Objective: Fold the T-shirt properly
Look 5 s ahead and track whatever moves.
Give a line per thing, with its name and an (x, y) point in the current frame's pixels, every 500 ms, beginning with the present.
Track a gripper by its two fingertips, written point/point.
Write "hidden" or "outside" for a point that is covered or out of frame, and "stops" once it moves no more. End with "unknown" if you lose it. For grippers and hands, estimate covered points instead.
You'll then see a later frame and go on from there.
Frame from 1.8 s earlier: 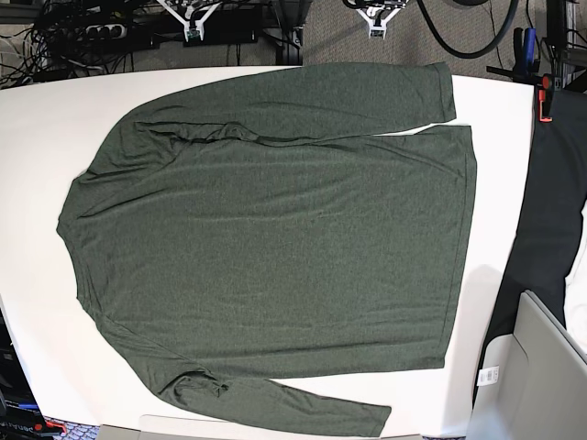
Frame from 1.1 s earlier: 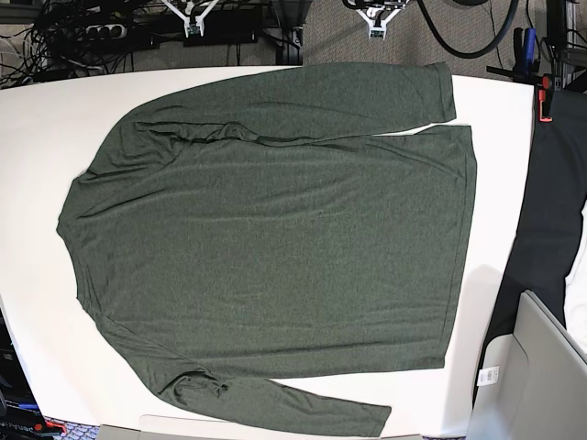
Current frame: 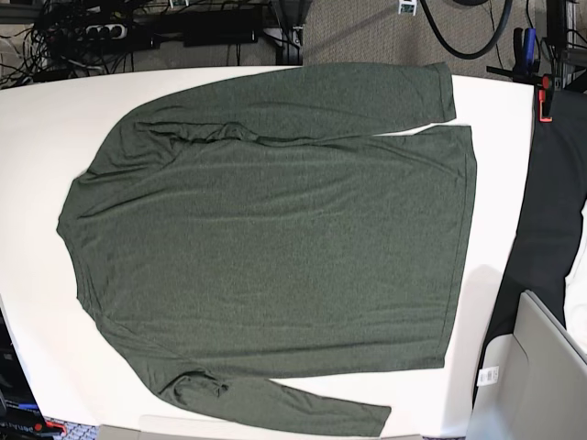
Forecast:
robot's left gripper: outside outside (459, 28)/(458, 28) (463, 56)/(462, 56) (467, 90)/(456, 91) (443, 95)/(428, 94) (447, 105)/(425, 105) (454, 99)/(432, 100) (465, 97)/(444, 98) (442, 101)/(422, 101) (433, 103)/(432, 103)
robot's right gripper: outside outside (119, 5)/(118, 6) (107, 32)/(105, 33) (106, 54)/(103, 55) (106, 70)/(94, 73) (104, 74)/(92, 77) (104, 75)/(92, 78) (104, 79)/(92, 81) (103, 78)/(90, 81) (95, 90)/(83, 92)

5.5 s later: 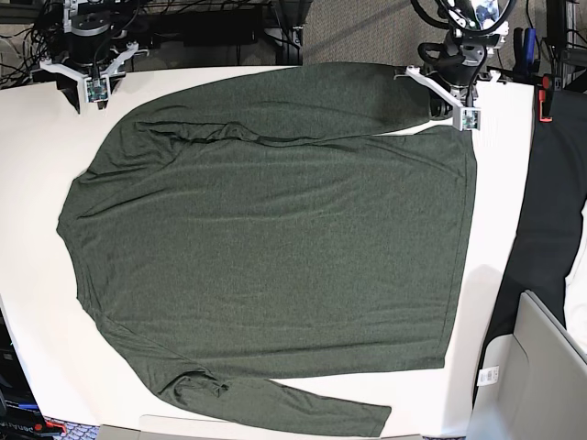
robot's left gripper: (440, 110)/(440, 110) (467, 96)/(450, 97) (456, 92)/(438, 94) (445, 97)/(428, 98) (432, 97)/(430, 97) (432, 101)/(430, 101) (432, 100)/(430, 100) (432, 100)/(430, 100) (431, 100)/(430, 100) (441, 100)/(439, 100) (449, 80)/(448, 80)
robot's right gripper: (101, 99)/(81, 102) (103, 99)/(83, 102) (104, 99)/(83, 102) (103, 99)/(83, 102) (104, 99)/(83, 102) (106, 101)/(87, 98) (118, 124)/(102, 118) (138, 124)/(125, 116) (143, 132)/(135, 127) (113, 114)/(111, 113) (107, 94)/(105, 94)

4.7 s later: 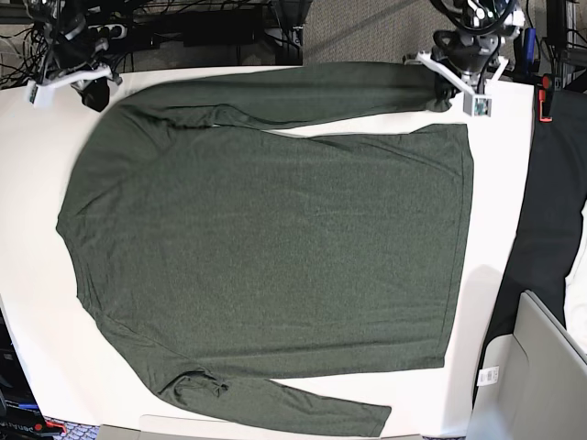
dark green long-sleeve shirt: (271, 235) (273, 230) (273, 231) (272, 231) (273, 231) (271, 228) (263, 220) (259, 236) (260, 248) stops
robot's left gripper: (442, 90)/(441, 90) (452, 84)/(450, 84) (450, 87)/(449, 87) (450, 87)/(448, 87) (449, 86)/(448, 86) (450, 86)/(448, 86) (456, 81)/(454, 81) (467, 121)/(465, 120) (462, 177)/(461, 177) (455, 157)/(443, 157) (464, 116)/(445, 115)
robot's right gripper: (108, 102)/(106, 101) (105, 99)/(104, 99) (114, 115)/(99, 107) (123, 132)/(111, 121) (145, 148)/(137, 138) (141, 124)/(140, 123) (109, 94)/(108, 94) (100, 121)/(99, 121) (96, 164)/(95, 164) (105, 167)/(99, 163) (102, 154)/(94, 150)

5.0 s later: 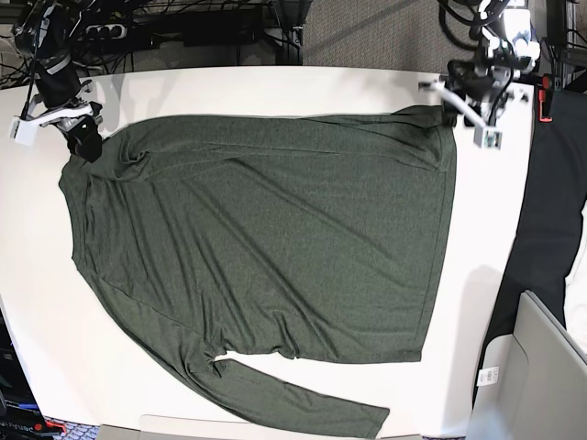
dark green long-sleeve shirt: (258, 246) (258, 246) (258, 246) (258, 246) (258, 246) (258, 246) (258, 246) (258, 245) (259, 244) (258, 238) (255, 222)
robot's left gripper: (464, 116)/(445, 115) (441, 115)/(420, 107) (455, 103)/(431, 102) (469, 104)/(454, 115) (456, 106)/(444, 118) (422, 119)/(411, 130) (416, 133)/(414, 134) (432, 124)/(431, 125) (437, 125)/(435, 126) (436, 125)/(435, 126) (446, 113)/(445, 114)
robot's right gripper: (102, 154)/(94, 150) (104, 153)/(96, 149) (104, 153)/(96, 149) (104, 152)/(96, 149) (104, 152)/(97, 149) (104, 152)/(97, 149) (106, 140)/(98, 137) (111, 127)/(103, 122) (96, 143)/(86, 131) (99, 150)/(97, 147) (80, 108)/(79, 107)

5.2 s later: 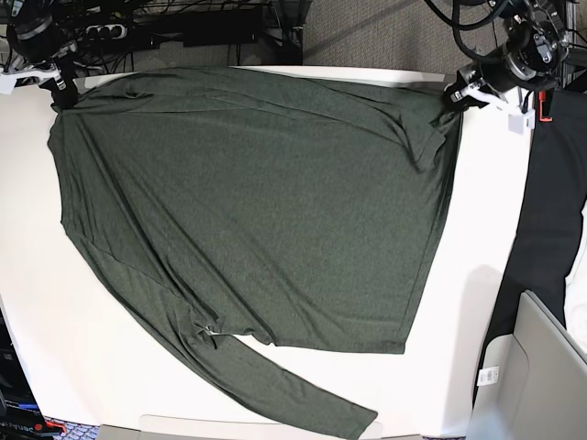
dark green long-sleeve shirt: (254, 215) (257, 212) (252, 238) (249, 245) stops
robot's left gripper: (454, 101)/(453, 102) (468, 103)/(467, 104) (463, 180)/(462, 181) (445, 202)/(444, 203) (455, 186)/(449, 192) (458, 164)/(450, 173) (446, 157)/(438, 167) (442, 148)/(435, 159) (431, 164)/(426, 176) (433, 170)/(433, 171) (440, 160)/(440, 161)
robot's right gripper: (75, 103)/(75, 102) (69, 115)/(68, 114) (56, 157)/(55, 156) (57, 168)/(56, 167) (50, 167)/(46, 160) (53, 154)/(49, 146) (63, 154)/(59, 146) (63, 154)/(58, 146) (63, 150)/(59, 143) (63, 147)/(60, 139) (74, 130)/(72, 121)

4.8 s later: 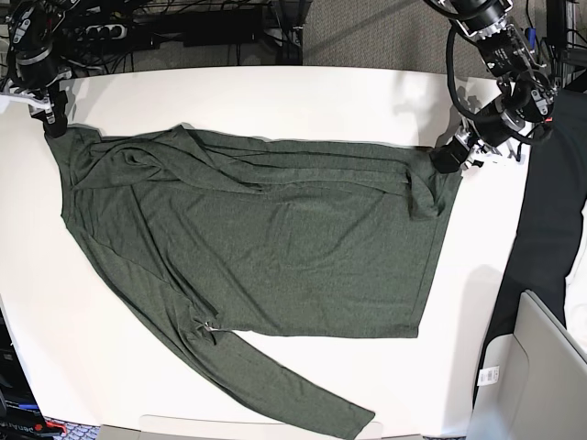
dark green long-sleeve shirt: (249, 243) (251, 242) (253, 239) (257, 228) (259, 211) (257, 206) stops
robot's left gripper: (440, 166)/(440, 167) (440, 160)/(440, 161) (441, 155)/(440, 155) (448, 130)/(448, 131) (473, 120)/(473, 120) (471, 103)/(471, 103) (472, 101)/(471, 103) (476, 88)/(472, 93) (500, 145)/(496, 150) (447, 228)/(440, 231) (441, 253)/(434, 257)
robot's right gripper: (66, 135)/(64, 126) (75, 149)/(74, 140) (80, 144)/(80, 143) (82, 120)/(82, 119) (63, 108)/(63, 107) (55, 103)/(55, 102) (55, 103)/(55, 102) (53, 100)/(51, 88) (34, 101)/(28, 91) (5, 157)/outside (39, 209)/(27, 200)

